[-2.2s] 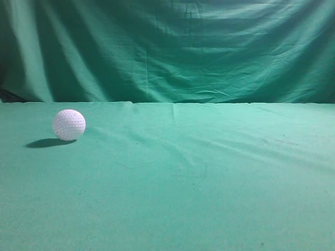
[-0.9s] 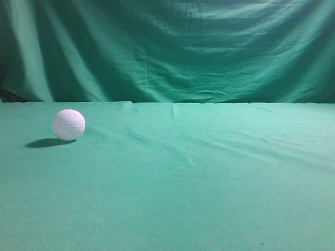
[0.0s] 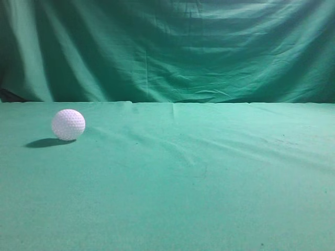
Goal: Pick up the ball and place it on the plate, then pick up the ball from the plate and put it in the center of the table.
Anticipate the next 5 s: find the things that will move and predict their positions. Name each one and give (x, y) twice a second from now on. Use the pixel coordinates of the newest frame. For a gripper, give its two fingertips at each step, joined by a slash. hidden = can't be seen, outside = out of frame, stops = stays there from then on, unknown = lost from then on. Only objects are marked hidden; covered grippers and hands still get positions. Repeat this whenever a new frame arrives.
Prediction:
white dimpled ball: (69, 125) (69, 125) (69, 125) (69, 125) (68, 125) (63, 105) (39, 23) hidden hidden hidden hidden
left gripper: outside outside outside outside (53, 130)/(94, 131) (52, 109)/(82, 113) (27, 28)/(61, 32) outside outside outside outside

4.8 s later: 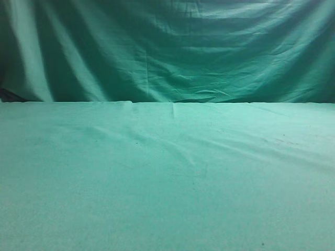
white dimpled ball: hidden (39, 130) (128, 140) (194, 141) (243, 139) (257, 136) (248, 133) (247, 133) (247, 133) (247, 133) (244, 130)
right gripper: outside outside outside outside outside outside outside outside (304, 48)/(328, 43) (230, 114)/(284, 107) (217, 139)/(264, 130)

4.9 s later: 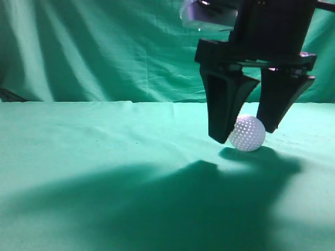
white dimpled ball: (247, 133) (229, 112) (128, 35) (93, 103) (97, 115) stops
right gripper: (218, 141)/(268, 130) (213, 130)/(244, 126) (113, 46)/(142, 49) (76, 117)/(108, 114) (65, 127)/(117, 120) outside outside outside outside outside outside

